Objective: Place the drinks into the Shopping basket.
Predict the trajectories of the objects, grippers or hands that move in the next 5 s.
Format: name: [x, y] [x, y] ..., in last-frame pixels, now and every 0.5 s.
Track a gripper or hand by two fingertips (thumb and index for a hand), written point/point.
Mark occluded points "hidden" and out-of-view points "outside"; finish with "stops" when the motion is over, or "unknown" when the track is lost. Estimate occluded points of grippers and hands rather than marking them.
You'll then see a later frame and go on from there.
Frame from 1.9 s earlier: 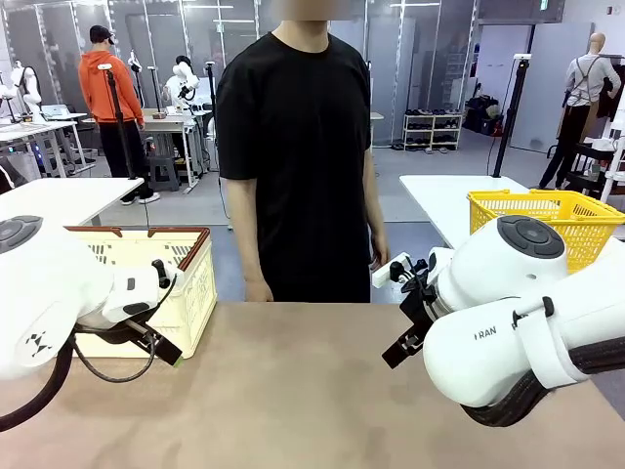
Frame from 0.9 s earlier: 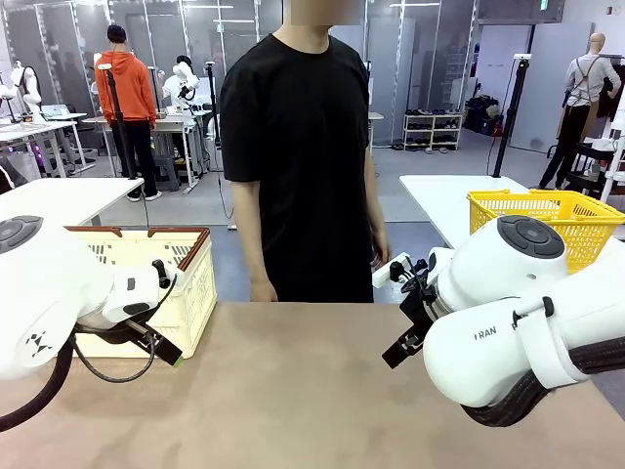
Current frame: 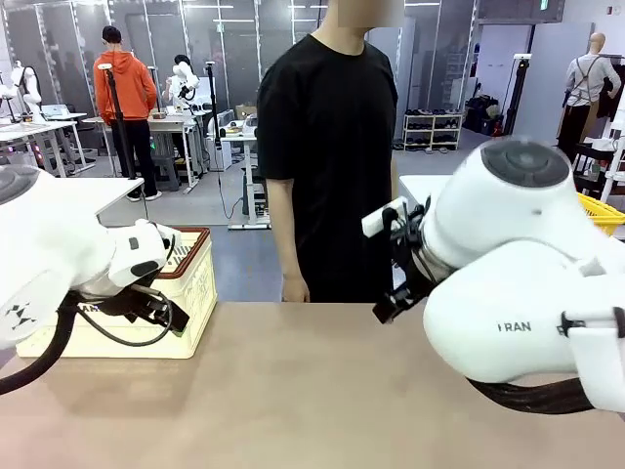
green and white soda can: hidden hidden hidden hidden hidden hidden hidden [502, 208] [458, 230] [476, 330] [499, 370]
hand on the left: [308, 303]/[301, 312] [330, 299]/[324, 308] [335, 297]/[329, 307] [337, 297]/[332, 307] [361, 289]/[357, 298] [449, 249]/[455, 252] [514, 220]/[527, 221] [500, 204]/[512, 211] [457, 215]/[462, 242] [467, 315]/[479, 339] [487, 351]/[505, 367]
hand on the right: [393, 259]/[395, 269] [406, 259]/[410, 269] [413, 260]/[415, 270] [415, 261]/[415, 270] [413, 261]/[413, 270] outside outside outside [411, 261]/[413, 269] outside outside
robot's left gripper: [182, 329]/[141, 314] [185, 317]/[141, 300] [185, 325]/[144, 302] [149, 332]/[107, 314] [111, 344]/[65, 338] [114, 348]/[69, 343] stops
robot's right gripper: [428, 295]/[386, 320] [442, 269]/[394, 295] [442, 271]/[394, 297] [481, 283]/[432, 301] [523, 309]/[472, 314] [523, 316]/[473, 318] stops

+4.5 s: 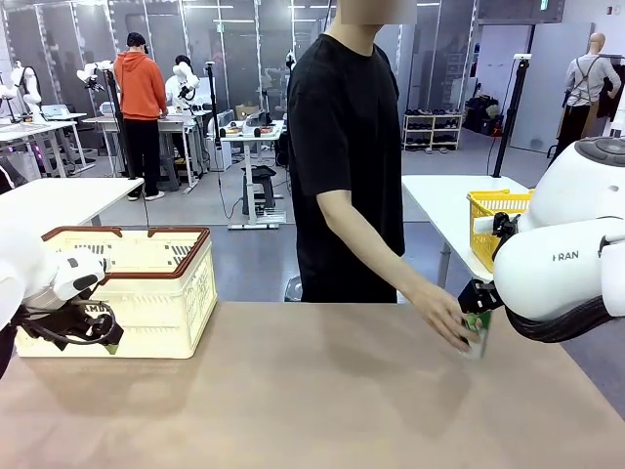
green and white soda can: [476, 330] [499, 370] [499, 370] [499, 370] [499, 370] [499, 370] [499, 370] [500, 370] [488, 363] [457, 345] [392, 342]
green and white soda can: hidden hidden hidden hidden hidden hidden [403, 198] [350, 214] [304, 227] [290, 232] [293, 233]
hand on the left: [467, 315]/[479, 339] [487, 351]/[505, 367] [414, 282]/[431, 290] [349, 302]/[342, 312] [319, 301]/[312, 312] [298, 292]/[293, 303] [331, 250]/[338, 262] [319, 230]/[331, 241] [300, 222]/[313, 234] [286, 224]/[299, 239] [288, 222]/[301, 241]
hand on the right: outside outside outside [405, 239]/[406, 249] [477, 213]/[495, 219] [480, 205]/[498, 210] [411, 186]/[430, 192] [356, 188]/[367, 210] [327, 211]/[332, 239] [333, 257]/[337, 271] [336, 263]/[340, 274]
robot's right gripper: [523, 317]/[473, 319] [523, 317]/[473, 319] [523, 317]/[473, 319] [531, 331]/[479, 334] [539, 339]/[488, 342] [537, 342]/[488, 345] [529, 349]/[483, 350] [518, 359]/[488, 359] [510, 359]/[494, 359] [484, 333]/[458, 339] [396, 319]/[375, 332]

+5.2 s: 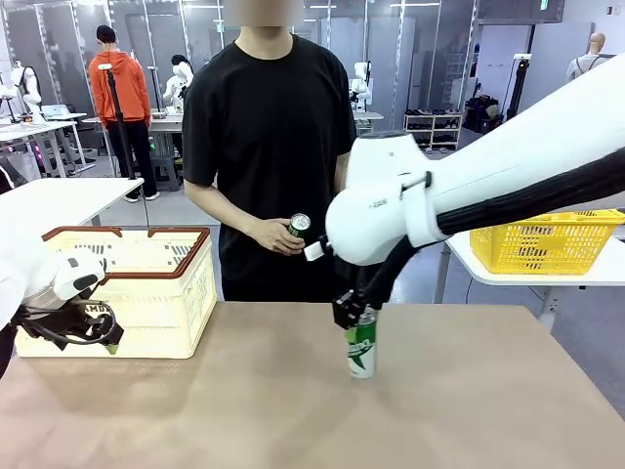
green and white soda can: [362, 342] [323, 353] [313, 350] stops
hand on the left: [291, 222]/[304, 241] [296, 224]/[306, 241] [295, 227]/[302, 241] [294, 232]/[293, 244] [292, 230]/[291, 242] [298, 231]/[296, 241] [306, 233]/[306, 243] [307, 232]/[309, 243] [306, 233]/[308, 244] [308, 234]/[309, 245] [311, 235]/[311, 247]
hand on the right: [337, 261]/[342, 273] [351, 261]/[355, 273] [345, 262]/[348, 274] [332, 264]/[336, 276] [327, 264]/[331, 275] [331, 263]/[335, 275] [340, 264]/[345, 277] stops
robot's left gripper: [114, 347]/[69, 342] [114, 347]/[69, 342] [114, 347]/[69, 342] [114, 347]/[69, 342] [114, 347]/[69, 342] [114, 347]/[69, 342] [113, 347]/[69, 342] [113, 347]/[69, 342] [113, 347]/[69, 342] [137, 347]/[95, 338] [186, 324]/[151, 304]
robot's right gripper: [369, 324]/[349, 337] [330, 334]/[312, 348] [322, 333]/[303, 347] [328, 330]/[300, 352] [332, 319]/[304, 342] [370, 309]/[342, 335] [479, 302]/[446, 327] [550, 324]/[510, 342] stops

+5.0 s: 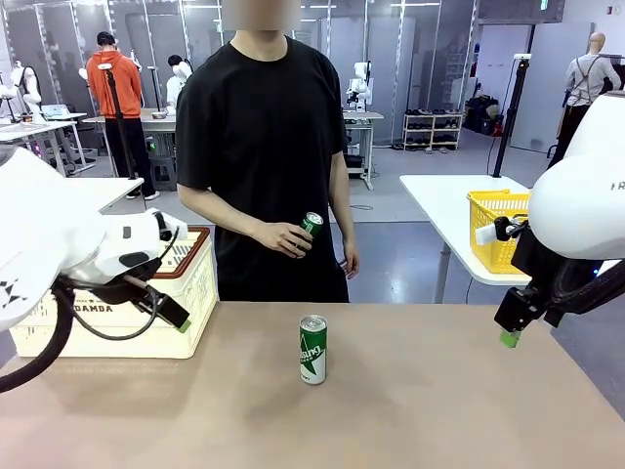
green and white soda can: [308, 234] [307, 235] [314, 280] [321, 325] [324, 343] [327, 339] [330, 336] [332, 334] stops
blue drink can: hidden hidden hidden hidden hidden hidden hidden hidden hidden [526, 182] [466, 162]
hand on the left: [311, 235]/[311, 247] [310, 237]/[311, 248] [309, 275]/[305, 287] [309, 312]/[299, 326] [324, 319]/[311, 329] [330, 285]/[323, 291] [326, 281]/[323, 289] [317, 280]/[312, 290] [303, 282]/[297, 293] [284, 290]/[277, 300] [261, 291]/[254, 300]
hand on the right: [343, 264]/[348, 278] [342, 264]/[348, 277] [342, 259]/[348, 272] [343, 255]/[348, 267] [349, 252]/[353, 264] [390, 247]/[396, 258] [435, 233]/[447, 239] [483, 212]/[501, 209] [516, 207]/[536, 199] [514, 181]/[533, 164] [456, 163]/[478, 144]
robot's left gripper: [186, 324]/[151, 304] [216, 305]/[184, 283] [291, 310]/[263, 285] [317, 309]/[291, 284] [288, 327]/[263, 298] [228, 357]/[204, 325] [219, 360]/[194, 329] [277, 317]/[251, 293] [329, 316]/[303, 293] [331, 320]/[306, 296] [331, 327]/[307, 302]

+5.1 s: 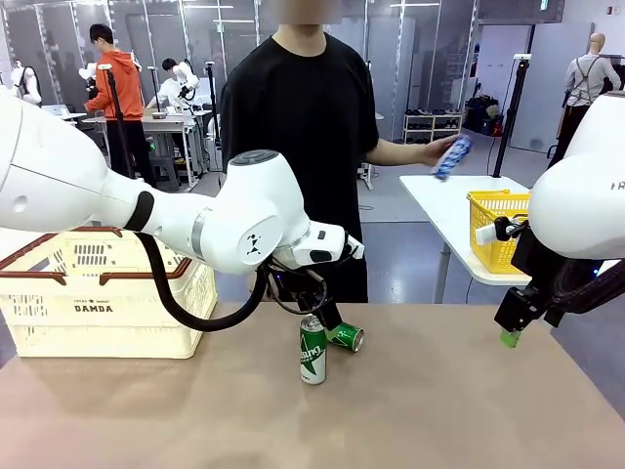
green and white soda can: [313, 350] [313, 350] [313, 350] [313, 350] [313, 350] [291, 326] [239, 249] [166, 187] [90, 202] [60, 244] [56, 259]
blue drink can: [451, 157] [402, 195] [354, 233] [335, 248] [338, 247] [344, 249] [349, 249] [353, 251] [353, 255] [356, 257] [358, 260]
hand on the left: [256, 290]/[249, 300] [248, 291]/[241, 300] [240, 293]/[234, 300] [237, 293]/[231, 300] [237, 292]/[231, 300] [241, 291]/[235, 300] [244, 292]/[239, 300] [244, 292]/[238, 299] [239, 290]/[233, 297] stops
hand on the right: [441, 160]/[465, 141] [395, 196]/[412, 190] [349, 233]/[360, 239] [333, 247]/[340, 259] [335, 247]/[343, 258] [342, 249]/[350, 261] [345, 257]/[356, 261] [347, 261]/[360, 264] [346, 266]/[359, 269] [348, 267]/[362, 271] [349, 270]/[364, 273]
robot's left gripper: [332, 328]/[309, 304] [328, 343]/[306, 319] [325, 349]/[304, 328] [320, 345]/[310, 334] [318, 342]/[313, 337] [304, 328]/[290, 314] [258, 249]/[241, 237] [181, 175]/[158, 170] [110, 194]/[83, 192] [76, 235]/[48, 236] [71, 254]/[44, 256]

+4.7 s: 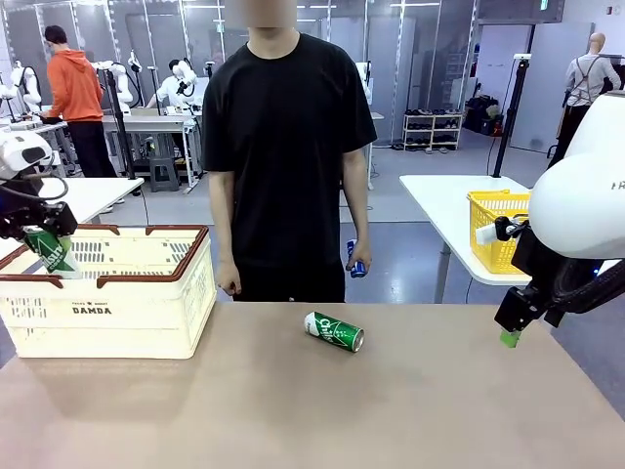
green and white soda can: [52, 254] [59, 263] [61, 264] [69, 262] [76, 272] [79, 290] [81, 303] [83, 311] stops
robot's left gripper: [70, 245]/[42, 246] [74, 257]/[47, 259] [76, 257]/[50, 260] [86, 248]/[61, 251] [89, 268]/[65, 271] [95, 284]/[72, 286] [93, 298]/[69, 300] [93, 301]/[70, 303] [99, 297]/[65, 298] [96, 283]/[59, 284] [92, 274]/[54, 273]

